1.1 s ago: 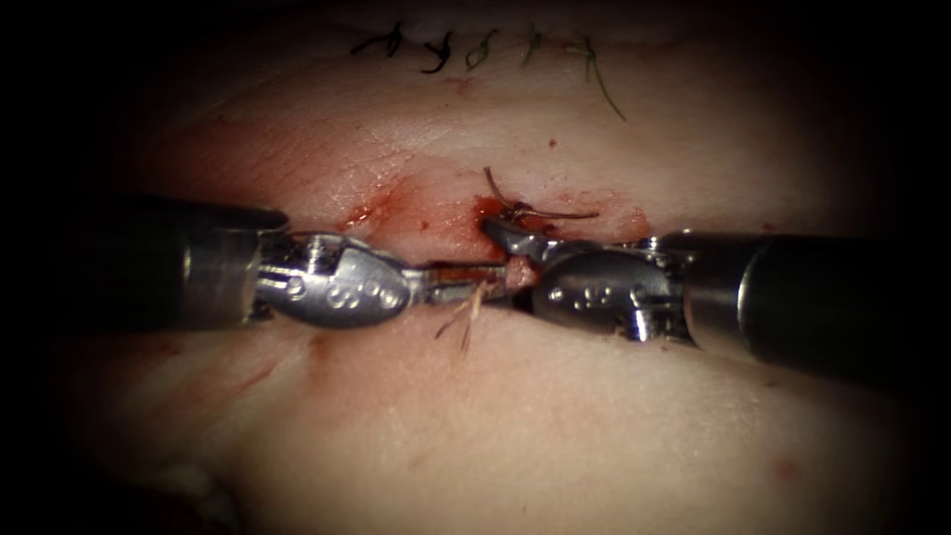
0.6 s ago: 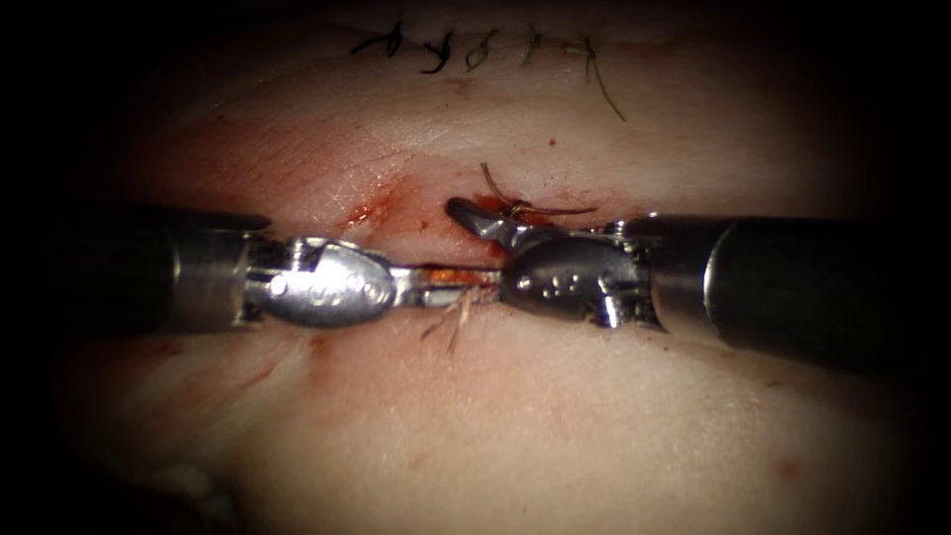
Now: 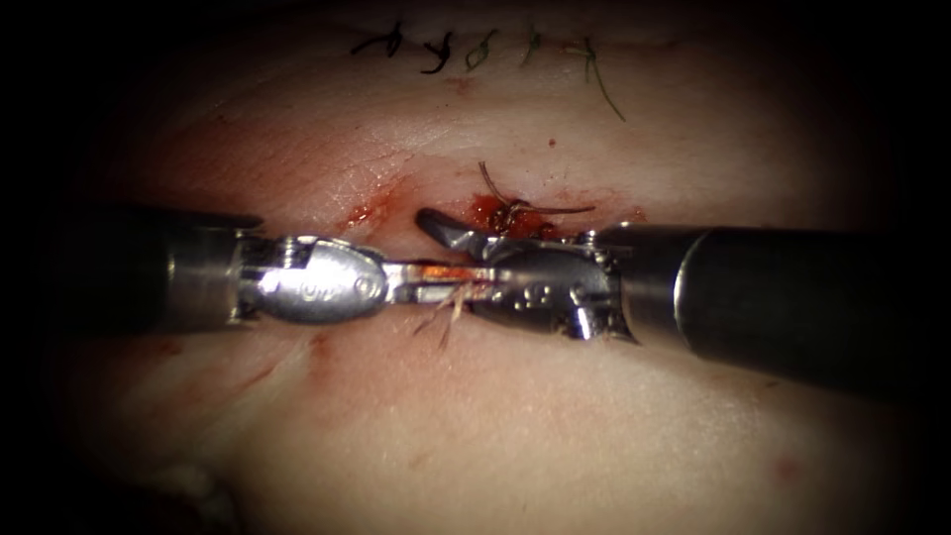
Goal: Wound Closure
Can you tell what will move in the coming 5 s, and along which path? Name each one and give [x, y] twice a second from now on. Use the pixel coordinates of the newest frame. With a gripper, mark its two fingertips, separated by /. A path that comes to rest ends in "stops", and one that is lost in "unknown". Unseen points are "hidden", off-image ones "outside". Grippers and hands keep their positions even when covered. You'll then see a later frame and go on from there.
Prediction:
long brown suture thread: [395, 288] [385, 292] [267, 274] [235, 273] [235, 273] hidden hidden [235, 273] hidden hidden hidden
short suture clippings: [443, 315] [433, 320] [310, 287] [276, 178] [315, 199] [407, 294] [371, 297] [334, 300] [318, 340] stops
left gripper: [492, 270]/[490, 290] [483, 277]/[482, 297] [365, 242]/[363, 263] [294, 125]/[300, 238] [316, 155]/[331, 284] [416, 233]/[438, 330] [383, 227]/[401, 351] [351, 220]/[364, 372] [423, 245]/[421, 343] [415, 232]/[409, 325] [419, 237]/[412, 332]
right gripper: [418, 215]/[419, 290] [405, 241]/[409, 282] [517, 272]/[505, 342] [660, 348]/[639, 427] [643, 357]/[621, 434] [624, 372]/[602, 450] [611, 367]/[585, 450] [599, 363]/[569, 449] [618, 308]/[608, 404] [655, 236]/[646, 333] [660, 236]/[652, 332]

